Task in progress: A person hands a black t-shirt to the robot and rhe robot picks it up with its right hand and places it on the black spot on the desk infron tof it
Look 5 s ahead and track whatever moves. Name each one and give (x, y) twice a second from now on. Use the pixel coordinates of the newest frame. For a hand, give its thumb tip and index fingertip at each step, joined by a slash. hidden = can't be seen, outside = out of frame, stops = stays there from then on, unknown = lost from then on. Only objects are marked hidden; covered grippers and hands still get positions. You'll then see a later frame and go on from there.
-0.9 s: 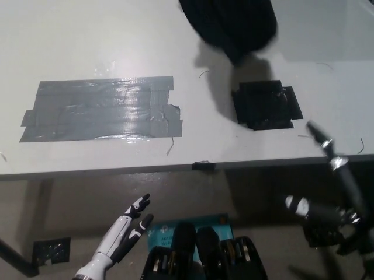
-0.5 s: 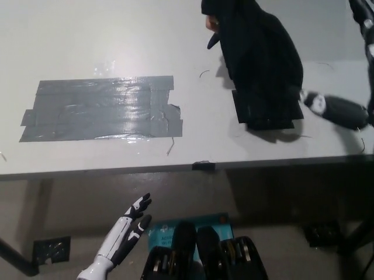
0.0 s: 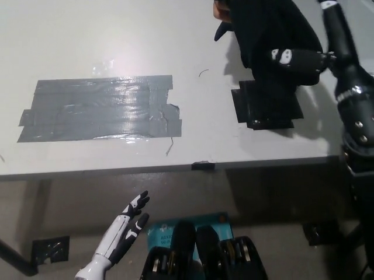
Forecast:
black t-shirt: (273, 40) (270, 35) (278, 36) (292, 16) (265, 66) (247, 99) (247, 100) (247, 101) (248, 102) (246, 102) (243, 103)
left robot hand: (147, 214)/(147, 191) (149, 212)/(148, 188) (153, 207)/(152, 184) (154, 205)/(153, 183) (158, 204)/(156, 180) (161, 201)/(158, 177) (161, 202)/(158, 179) (160, 205)/(156, 184) (160, 206)/(157, 186) (161, 207)/(158, 187) (162, 209)/(158, 188)
right robot hand: (262, 55)/(304, 0) (268, 42)/(272, 0) (264, 45)/(284, 0) (300, 6)/(310, 0) (262, 70)/(277, 29) (237, 114)/(252, 55) (240, 115)/(252, 62) (260, 118)/(278, 63) (285, 118)/(311, 58) (289, 155)/(318, 95) (273, 212)/(298, 155)

